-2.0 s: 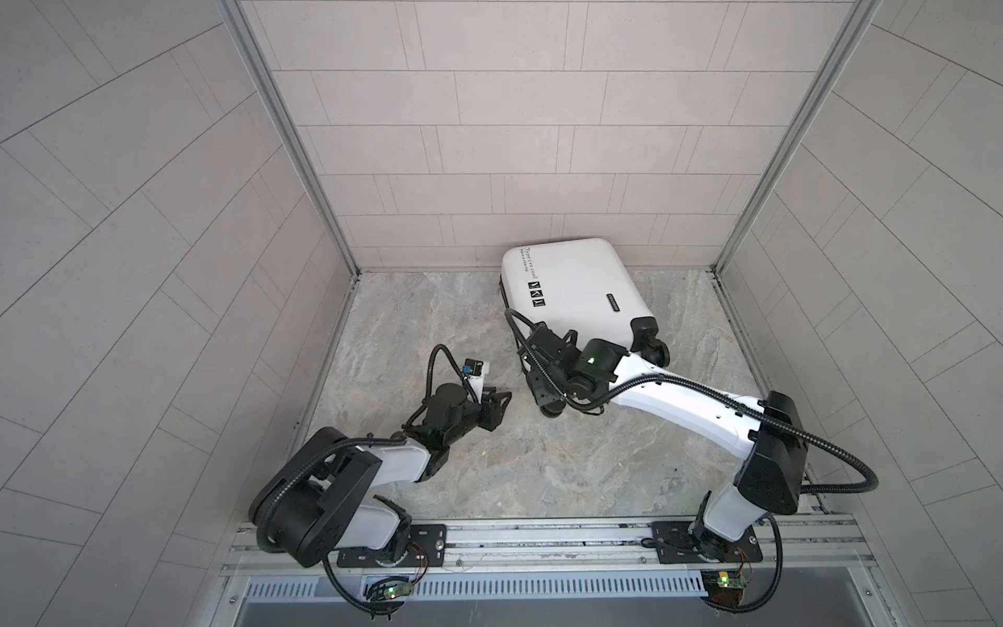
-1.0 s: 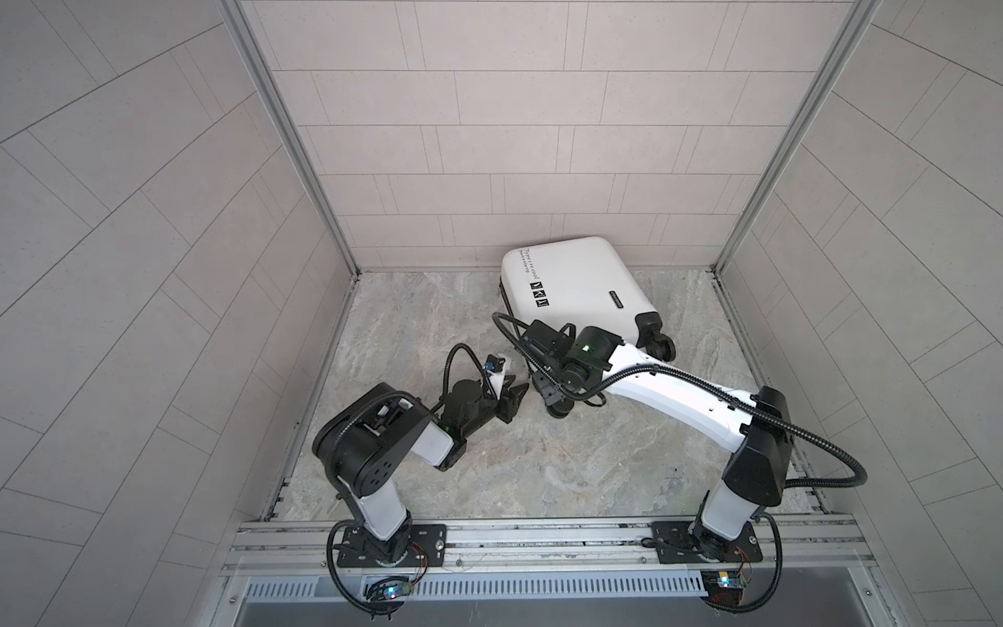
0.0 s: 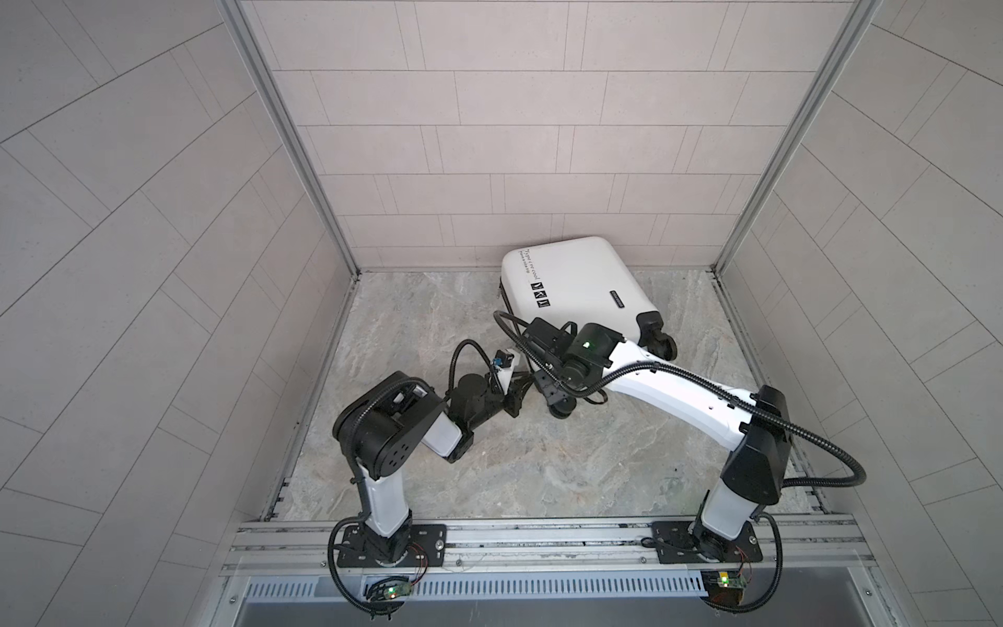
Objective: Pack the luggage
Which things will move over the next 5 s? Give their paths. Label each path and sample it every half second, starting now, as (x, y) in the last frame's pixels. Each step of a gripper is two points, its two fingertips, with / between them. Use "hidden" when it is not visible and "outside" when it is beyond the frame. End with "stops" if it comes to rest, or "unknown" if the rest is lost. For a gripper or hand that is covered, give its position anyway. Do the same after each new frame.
left gripper: (525, 368)/(534, 376) (525, 369)/(534, 376) (525, 373)/(533, 378) (527, 377)/(533, 381) (535, 383)/(541, 389) stops
right gripper: (542, 389)/(563, 381) (542, 389)/(563, 381) (542, 385)/(562, 378) (541, 382)/(561, 375) (542, 383)/(563, 375) (544, 388)/(564, 380) (545, 378)/(560, 362) (621, 368)/(625, 345) (644, 364)/(644, 340) (644, 358)/(642, 336) (645, 355)/(642, 334)

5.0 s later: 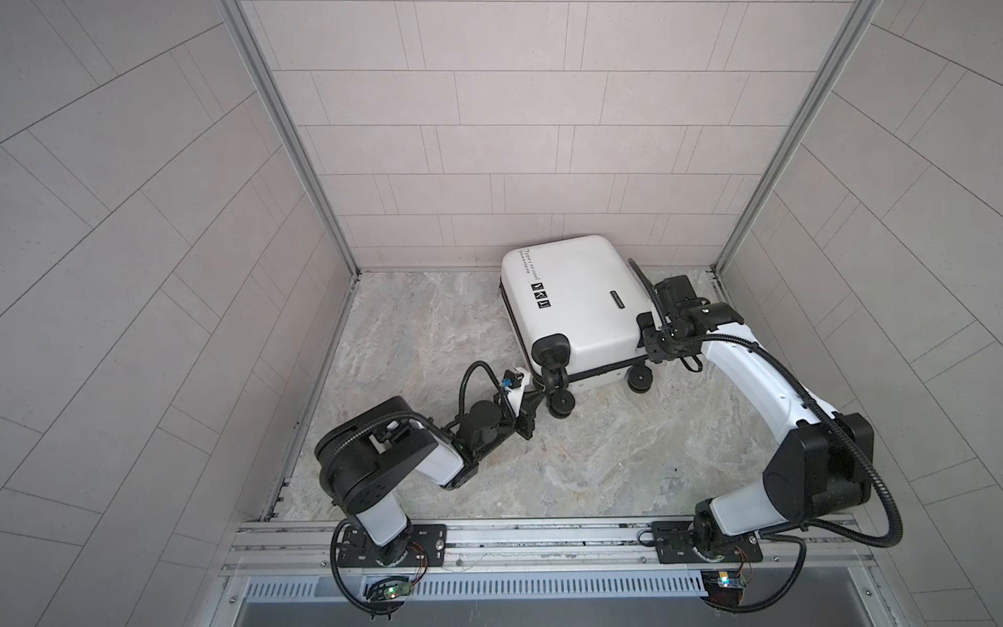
left gripper: (539, 386)/(545, 392) (529, 384)/(536, 389) (523, 382)/(530, 387) (527, 389)/(533, 393) (540, 389)/(547, 393) (548, 390)/(555, 396) (556, 389)/(563, 394) (567, 387)/(574, 392) (579, 386)/(585, 391) (588, 384)/(594, 389) (592, 384)/(598, 389)
right gripper: (646, 354)/(643, 334) (639, 360)/(636, 339) (633, 365)/(630, 343) (630, 359)/(627, 337) (630, 360)/(627, 338) (630, 363)/(627, 341) stops

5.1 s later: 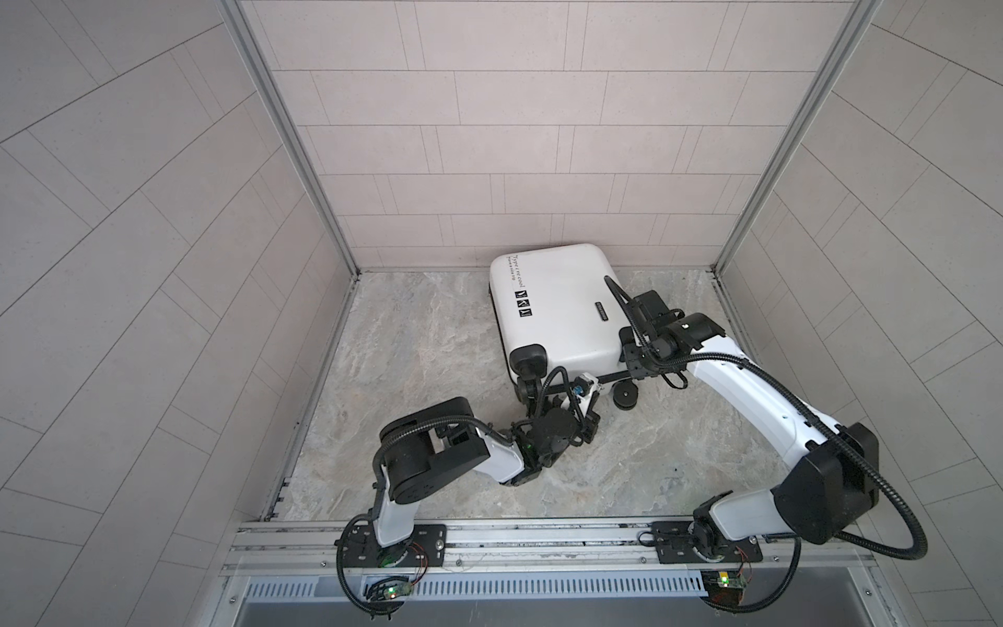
left gripper: (592, 384)/(599, 389) (608, 381)/(614, 386) (617, 380)/(630, 386) (623, 397)/(647, 411) (599, 413)/(631, 437) (520, 405)/(559, 443) (469, 400)/(517, 431) (504, 398)/(546, 421) (520, 386)/(553, 400) (516, 369)/(542, 378) (491, 357)/(511, 365)
right gripper: (628, 370)/(625, 348) (630, 371)/(627, 350) (630, 371)/(627, 350) (625, 373)/(622, 351) (620, 375)/(617, 352) (619, 375)/(617, 351) (619, 375)/(617, 351) (635, 378)/(634, 354) (638, 378)/(636, 354) (633, 382)/(633, 357) (615, 385)/(616, 360)

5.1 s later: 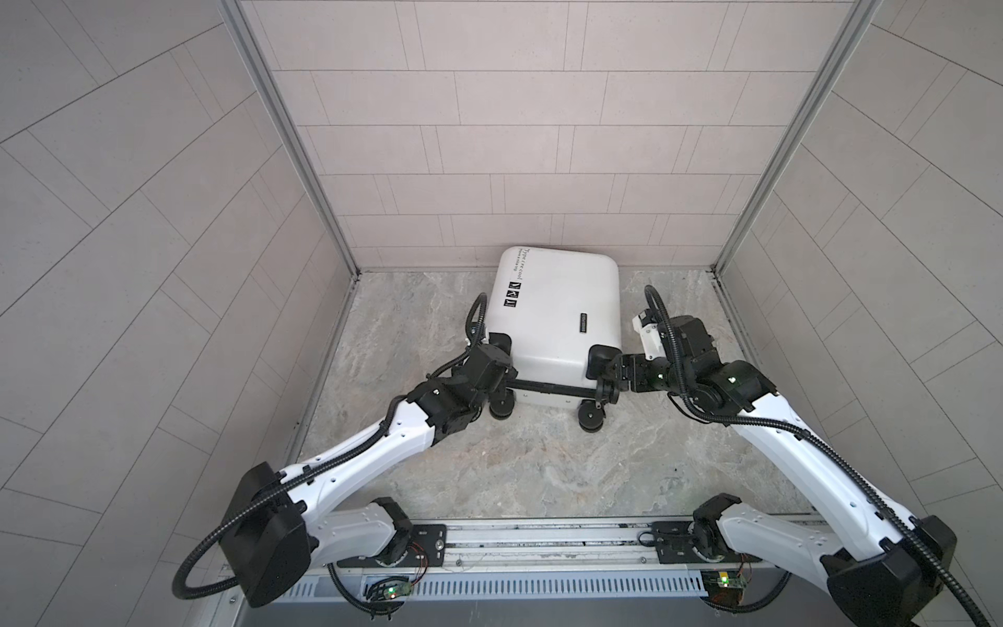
white hard-shell suitcase: (553, 324) (538, 320) (530, 310) (530, 310) (530, 310) (528, 310) (527, 310) (525, 310) (512, 318) (505, 321) (505, 322)
left gripper: (486, 354)/(505, 362) (465, 339)/(484, 346) (456, 332)/(475, 339) (469, 368)/(495, 375) (481, 404)/(516, 411) (504, 401)/(534, 406) (526, 397)/(553, 401) (549, 393)/(572, 397) (545, 389)/(566, 392) (544, 382)/(559, 385) (546, 380)/(559, 383)
right gripper: (611, 386)/(613, 361) (594, 397)/(594, 371) (592, 393)/(589, 368) (576, 388)/(575, 362) (559, 382)/(561, 356) (559, 379)/(561, 353) (559, 376)/(560, 351) (559, 373)/(559, 348) (553, 379)/(552, 354) stops

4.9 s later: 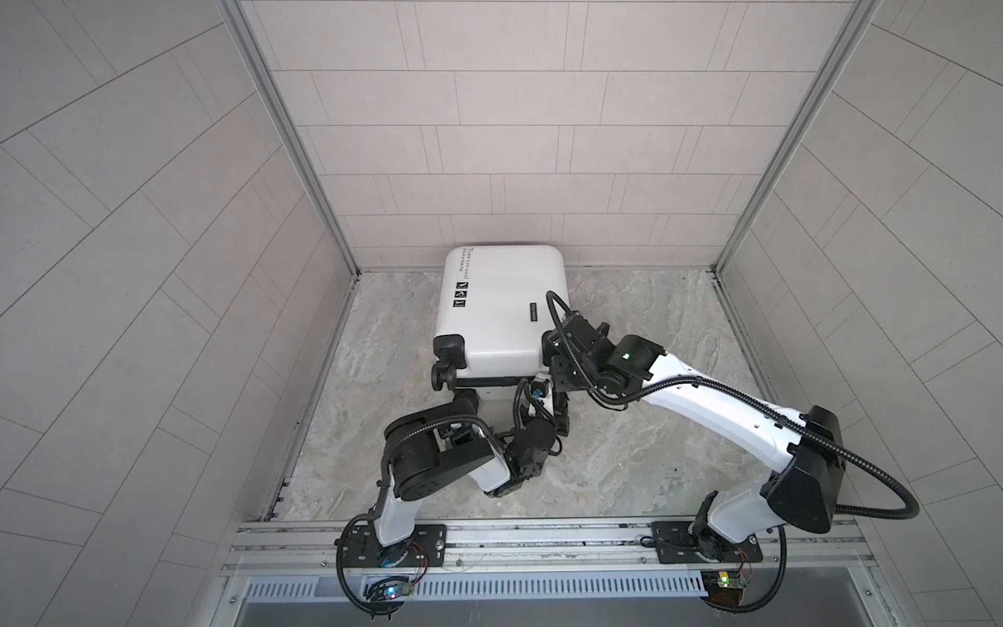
left gripper: (545, 379)/(558, 382) (550, 380)/(564, 384) (553, 387)/(571, 393) (552, 403)/(579, 410) (521, 394)/(554, 399) (463, 381)/(494, 390) (437, 365)/(461, 372) (433, 361)/(455, 367) (503, 390)/(527, 401) (533, 396)/(557, 408) (536, 387)/(559, 397)
right gripper: (550, 379)/(549, 354) (556, 378)/(554, 353) (563, 377)/(561, 352) (570, 377)/(568, 350) (600, 374)/(600, 351) (604, 391)/(602, 369) (589, 410)/(584, 387) (580, 416)/(572, 391) (576, 430)/(571, 405) stops

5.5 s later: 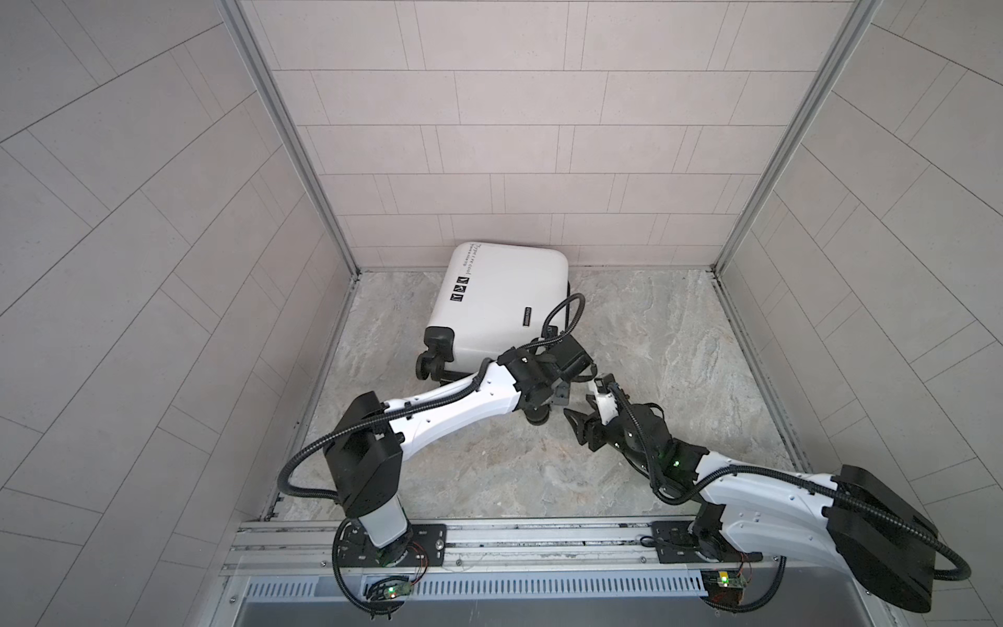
left gripper: (539, 378)/(561, 387) (542, 373)/(564, 382) (544, 371)/(566, 381) (546, 367)/(568, 375) (548, 362)/(570, 370) (548, 358)/(570, 366) (546, 355)/(568, 363) (544, 352)/(566, 359) stops
right gripper: (575, 437)/(563, 409) (567, 434)/(555, 409) (567, 420)/(558, 400) (569, 414)/(560, 395) (570, 409)/(562, 391) (566, 403)/(559, 386) (561, 397)/(556, 380) (558, 393)/(554, 377) (555, 388)/(552, 373) stops

